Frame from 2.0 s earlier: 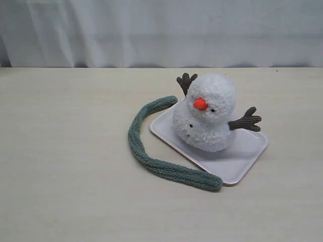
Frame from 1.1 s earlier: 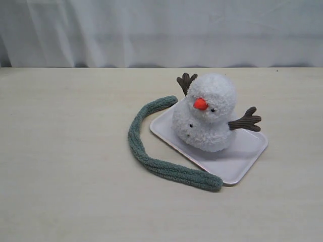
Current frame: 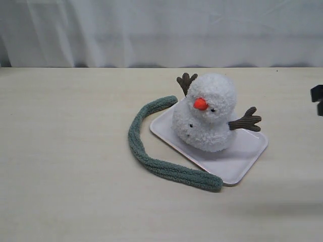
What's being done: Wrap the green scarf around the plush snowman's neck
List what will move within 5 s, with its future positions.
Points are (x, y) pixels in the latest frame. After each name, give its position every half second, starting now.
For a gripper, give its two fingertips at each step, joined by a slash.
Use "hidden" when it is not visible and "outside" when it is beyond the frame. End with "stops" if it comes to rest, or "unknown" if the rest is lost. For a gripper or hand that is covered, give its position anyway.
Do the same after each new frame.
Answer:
green scarf: (163, 150) (163, 150) (163, 150) (163, 150) (164, 151) (157, 144) (148, 135) (194, 105) (180, 100) (196, 102) (207, 103)
robot's right gripper: (321, 109)/outside (215, 164)/(233, 156) (126, 174)/(149, 160) (131, 162)/(150, 150) (133, 158)/(144, 151) (137, 150)/(139, 149) (140, 115)/(142, 113) (195, 66)/(198, 65) (170, 60)/(172, 58) (203, 59)/(206, 58) (219, 71)/(221, 69)

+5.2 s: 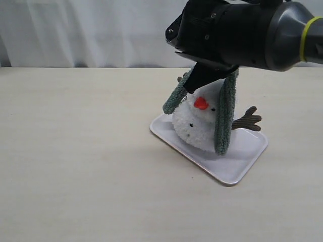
green scarf: (209, 102) (200, 88) (203, 102) (206, 103) (208, 104) (209, 105) (210, 105) (210, 105) (210, 105) (210, 105) (210, 110)
robot's right gripper: (227, 64)/(229, 62) (205, 42)/(207, 40) (209, 65)/(211, 63) (231, 74)/(233, 72) (228, 80)/(230, 78) (218, 85)/(234, 77) (231, 83)/(256, 71) (289, 85)/(321, 82) (278, 151)/(301, 158) (258, 136)/(277, 141) (261, 144)/(265, 146)

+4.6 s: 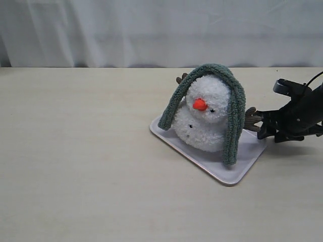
green scarf: (210, 105) (210, 111) (212, 116) (213, 113) (213, 113) (213, 113) (213, 114) (213, 114) (215, 114) (216, 119) (214, 124)
white plush snowman: (208, 113) (207, 120) (208, 124) (210, 122) stops
white rectangular tray: (209, 141) (207, 148) (211, 152) (214, 150) stops
robot's right gripper: (258, 136)/(275, 140) (260, 145)/(265, 147) (267, 154)/(271, 156) (267, 159)/(274, 164) (270, 112)/(290, 118) (256, 89)/(278, 87) (214, 77)/(235, 72) (227, 86)/(230, 85) (237, 75)/(239, 74) (236, 92)/(237, 91) (233, 99)/(235, 98)

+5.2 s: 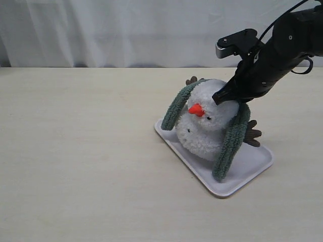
robot's right gripper: (230, 100)/(238, 97) (240, 88)/(257, 81) (252, 112)/(254, 111) (237, 126)/(239, 125) (236, 122)/(237, 121) (236, 91)/(257, 82) (215, 103)/(245, 87) (205, 96)/(235, 81) (203, 103)/(236, 83) (194, 104)/(228, 89) (193, 106)/(227, 92)

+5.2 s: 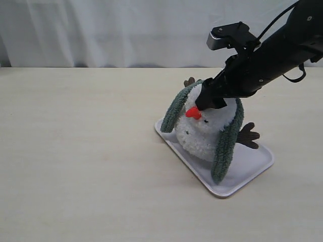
green scarf: (209, 126) (208, 125) (207, 123) (207, 122) (206, 120) (205, 117) stops
white plush snowman: (208, 123) (209, 124) (209, 126) (209, 124) (208, 120) (207, 117) stops
white rectangular tray: (214, 150) (211, 147) (205, 143) (202, 139) stops
robot's right gripper: (198, 106)/(224, 94) (207, 107)/(217, 98) (213, 116)/(212, 101) (213, 114)/(209, 99) (210, 113)/(210, 85) (207, 111)/(211, 77) (204, 103)/(219, 64) (167, 67)/(191, 53) (136, 7)/(163, 24) (137, 9)/(165, 27) (156, 36)/(167, 38)

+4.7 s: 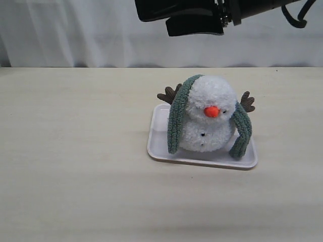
robot's right gripper: (138, 12)/(167, 31) (140, 59)/(141, 58) (158, 76)/(160, 74) (179, 82)/(180, 80) (180, 102)/(182, 101) (182, 94)/(183, 93) (188, 86)/(189, 85) (186, 99)/(187, 98) (158, 94)/(178, 86) (148, 162)/(171, 156) (146, 149)/(168, 147)

